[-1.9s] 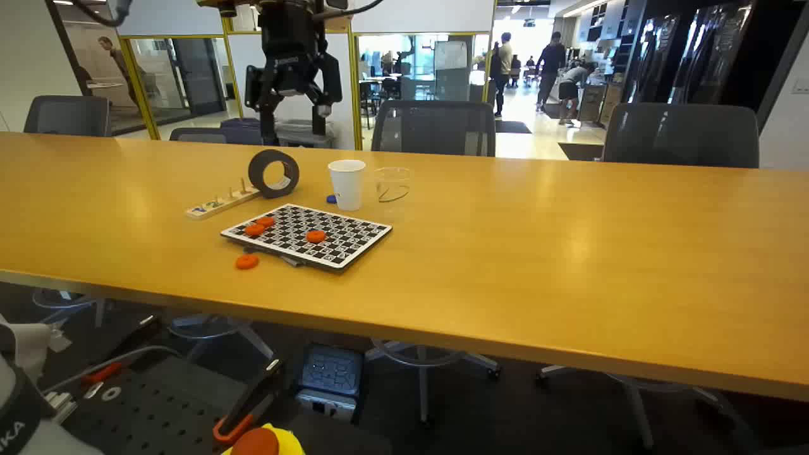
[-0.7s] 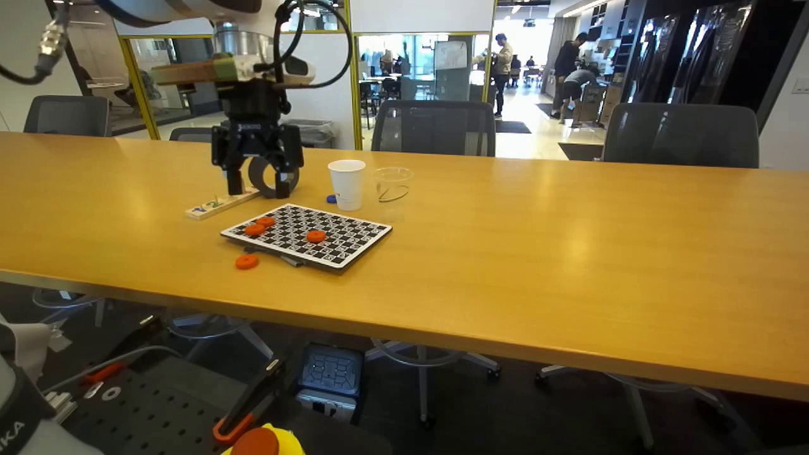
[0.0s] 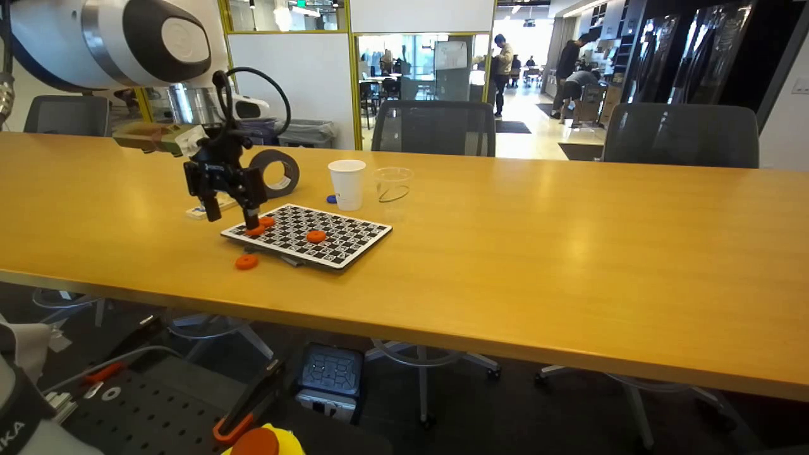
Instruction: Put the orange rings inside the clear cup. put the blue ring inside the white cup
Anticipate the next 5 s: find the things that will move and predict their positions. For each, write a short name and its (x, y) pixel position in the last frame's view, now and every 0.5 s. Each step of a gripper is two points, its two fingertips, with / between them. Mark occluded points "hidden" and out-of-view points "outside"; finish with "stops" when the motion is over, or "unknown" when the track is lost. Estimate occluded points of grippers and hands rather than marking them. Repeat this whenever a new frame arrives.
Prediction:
orange ring: (247, 262) (247, 262) (247, 262) (247, 262) (247, 262) (247, 262) (247, 262) (260, 237) (278, 203) (333, 169) (384, 160)
gripper: (253, 227)/(217, 220) (254, 241)/(222, 231) (258, 261)/(227, 248) (260, 270)/(231, 255) (263, 271)/(234, 256) (263, 270)/(239, 258) (258, 263)/(245, 257) (258, 257)/(244, 253) (288, 205)/(273, 203) (346, 169)/(330, 168) (399, 160)/(383, 159)

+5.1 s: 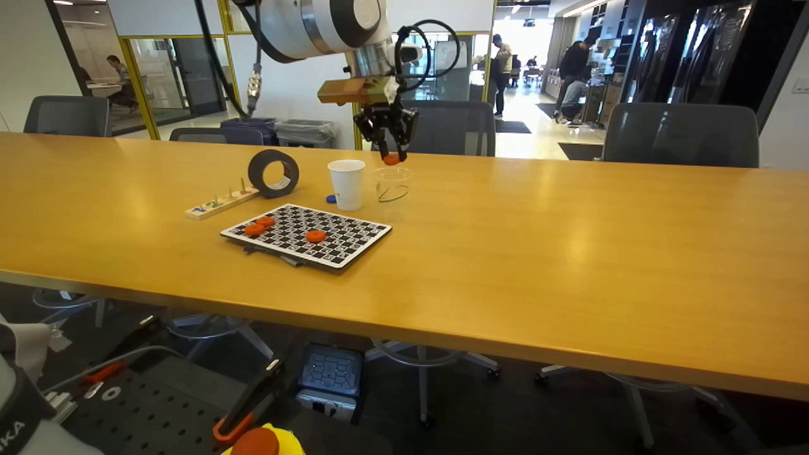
orange ring: (391, 159) (401, 163) (395, 164) (389, 177) (388, 200) (389, 215) stops
gripper: (403, 160)/(387, 159) (414, 164)/(398, 163) (406, 166)/(391, 164) (397, 170)/(381, 168) (405, 168)/(371, 163) (378, 174)/(340, 171) (332, 201)/(293, 198) (323, 224)/(287, 219) (336, 229)/(300, 223) (342, 234)/(308, 228) (341, 236)/(307, 229)

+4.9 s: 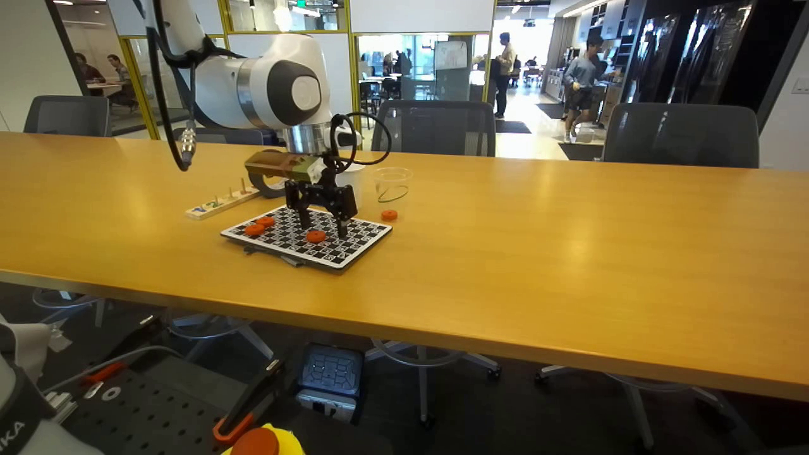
orange ring: (315, 236) (317, 236) (326, 220) (341, 199) (365, 171) (383, 163) (393, 168) (392, 205) stops
gripper: (342, 236)/(307, 229) (336, 239)/(313, 235) (331, 236)/(316, 233) (352, 193)/(337, 191) (377, 166)/(361, 165) (395, 164)/(379, 162) (405, 170)/(389, 168) (417, 161)/(384, 160) (401, 130)/(364, 139) (356, 120)/(322, 133) (343, 132)/(316, 147)

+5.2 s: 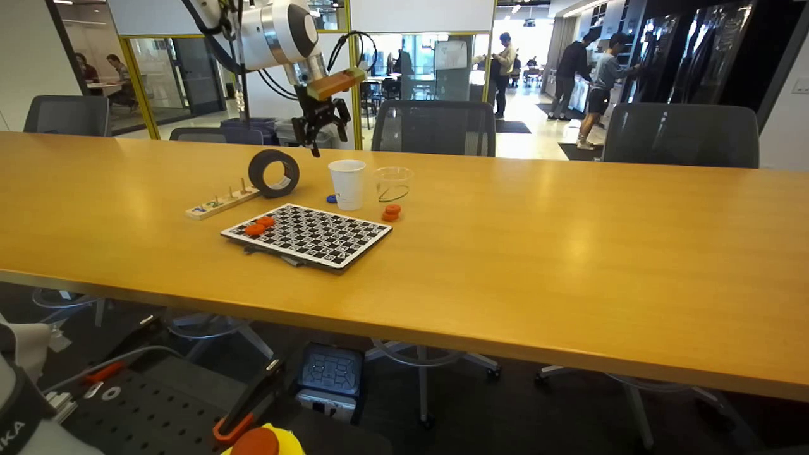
blue ring: (334, 198) (334, 198) (334, 198) (334, 198) (334, 198) (334, 198) (334, 198) (335, 198) (338, 198) hidden (338, 178)
gripper: (343, 142)/(319, 156) (346, 157)/(325, 171) (345, 169)/(324, 181) (341, 177)/(320, 189) (344, 185)/(322, 197) (349, 189)/(327, 200) (350, 191)/(327, 201) (350, 192)/(326, 202) (350, 194)/(328, 204) (347, 196)/(336, 201) (343, 182)/(332, 187)

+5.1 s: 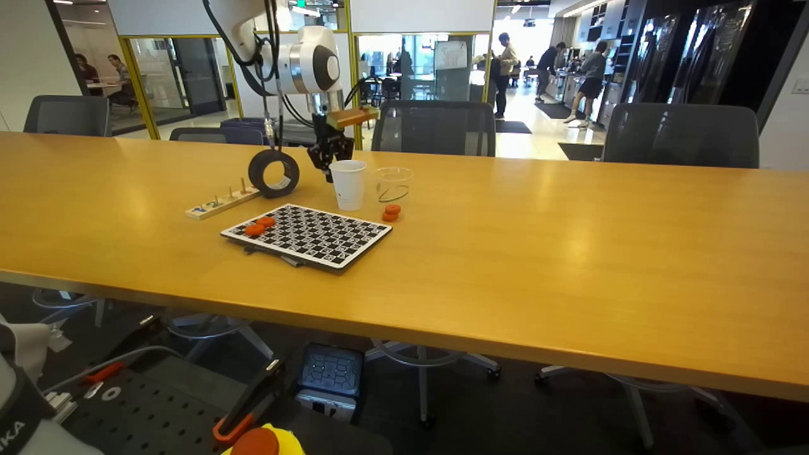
blue ring: (338, 178) (340, 147) (346, 152) (345, 161) hidden hidden hidden hidden hidden hidden hidden
gripper: (342, 177)/(332, 182) (346, 144)/(334, 149) (355, 150)/(342, 155) (353, 160)/(339, 164) (360, 152)/(330, 161) (338, 142)/(300, 153) (288, 180)/(244, 186) (276, 205)/(232, 207) (277, 222)/(235, 220) (280, 231)/(238, 228) (277, 232)/(245, 230)

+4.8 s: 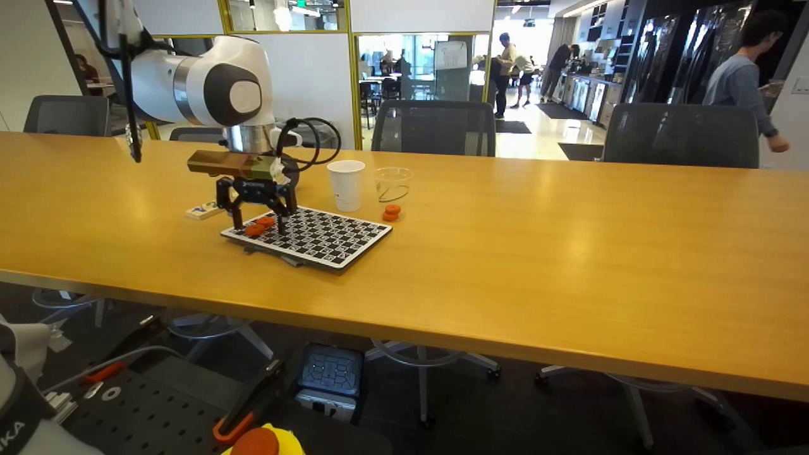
orange ring: (254, 230) (275, 216) (297, 203) (325, 178) (354, 154) (380, 161) (388, 168) (390, 181) (388, 198) (387, 207) (387, 207)
gripper: (280, 231)/(240, 228) (275, 232)/(256, 230) (293, 224)/(275, 223) (336, 179)/(318, 180) (365, 155)/(348, 157) (390, 162)/(373, 164) (399, 168)/(383, 169) (406, 165)/(375, 167) (377, 157)/(339, 161) (318, 181)/(280, 185) (294, 203)/(255, 205)

